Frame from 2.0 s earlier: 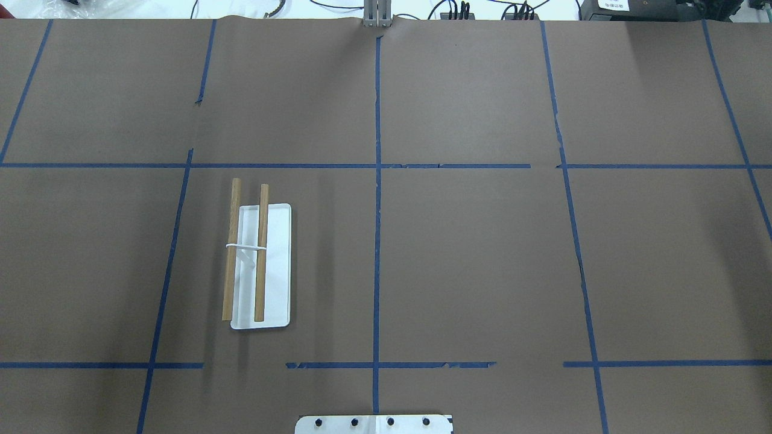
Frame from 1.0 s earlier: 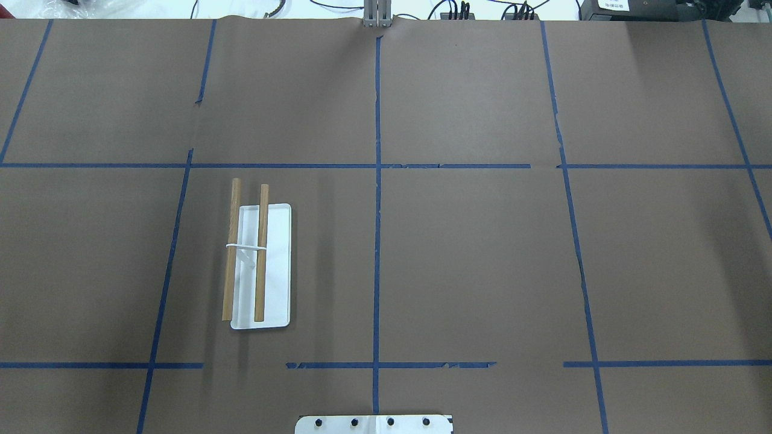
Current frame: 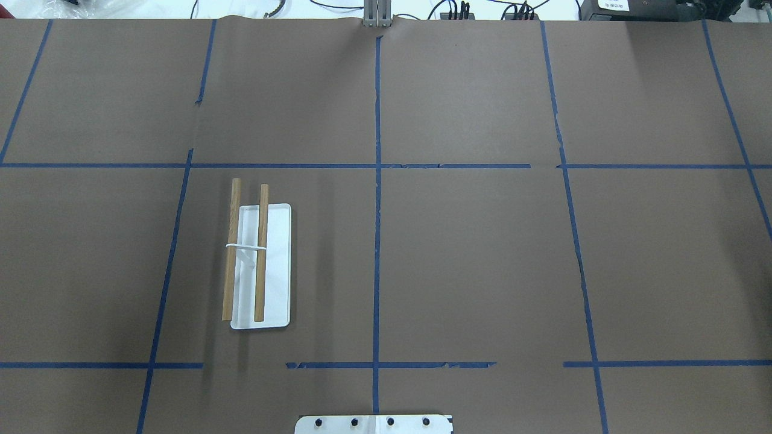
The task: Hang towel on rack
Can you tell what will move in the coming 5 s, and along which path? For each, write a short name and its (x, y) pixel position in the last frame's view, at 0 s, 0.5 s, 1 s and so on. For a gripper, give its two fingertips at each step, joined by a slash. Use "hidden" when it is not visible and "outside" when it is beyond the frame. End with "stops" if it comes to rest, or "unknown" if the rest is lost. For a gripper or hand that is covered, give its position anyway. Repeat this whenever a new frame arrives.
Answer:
purple towel: hidden hidden hidden hidden hidden hidden hidden hidden (742, 201) (659, 144) (540, 147)
robot's left gripper: outside outside outside outside outside outside outside outside outside (61, 99)/(96, 109) (230, 134)/(266, 119)
robot's right gripper: outside outside outside outside outside outside outside outside outside (695, 119)/(695, 119) (563, 124)/(564, 123)

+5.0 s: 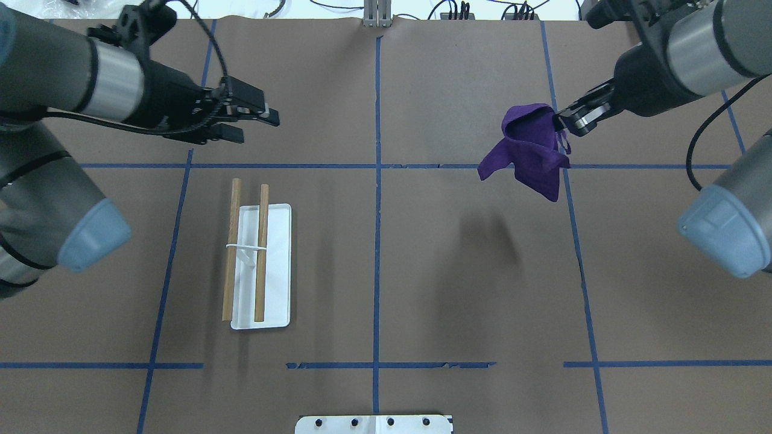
purple towel: (531, 147) (466, 163) (445, 161) (434, 153) (435, 141) (442, 129) (441, 133) (423, 161) (403, 191) (396, 197) (392, 201)
robot's left gripper: (240, 136)/(275, 120) (326, 146)/(356, 122) (367, 163)/(396, 137) (379, 168)/(409, 141) (377, 172)/(408, 145) (384, 185)/(414, 158) (385, 185)/(415, 159) (360, 169)/(393, 148) (357, 160)/(390, 138) (368, 162)/(404, 139) (377, 164)/(399, 151)
robot's right gripper: (556, 125)/(557, 125) (491, 140)/(492, 139) (461, 139)/(462, 139) (450, 132)/(451, 132) (450, 117)/(451, 116) (455, 97)/(456, 96) (455, 104)/(455, 103) (437, 139)/(437, 139) (414, 175)/(415, 174) (407, 186)/(408, 185) (404, 186)/(404, 186)

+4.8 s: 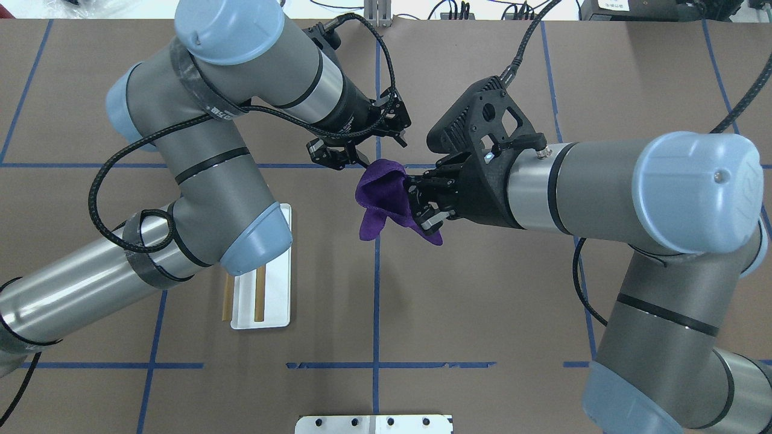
purple towel: (393, 200) (390, 202) (388, 205) (373, 193) (334, 196) (291, 205) (257, 211) (250, 213) (247, 216) (258, 219) (258, 219)
robot's left gripper: (371, 163)/(404, 143) (389, 163)/(393, 161) (391, 166)/(392, 165) (385, 168)/(386, 168) (350, 170)/(351, 170) (274, 163)/(274, 163) (216, 189)/(217, 189) (189, 206)/(190, 206) (178, 208)/(184, 210) (123, 202)/(163, 212) outside/(30, 183)
robot's right gripper: (406, 186)/(406, 186) (403, 187)/(404, 186) (402, 189)/(403, 187) (397, 206)/(422, 177) (443, 210)/(480, 169) (555, 177)/(595, 144) (684, 164)/(726, 133) (767, 180)/outside outside outside outside

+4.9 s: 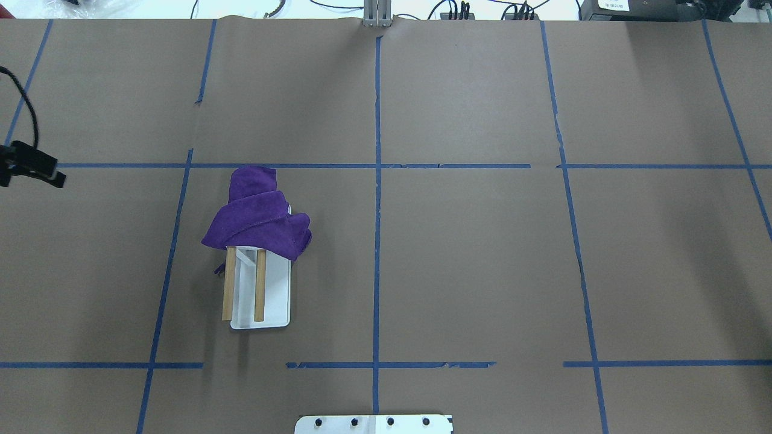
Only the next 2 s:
robot's left gripper: (12, 183)/(62, 186) outside outside outside outside

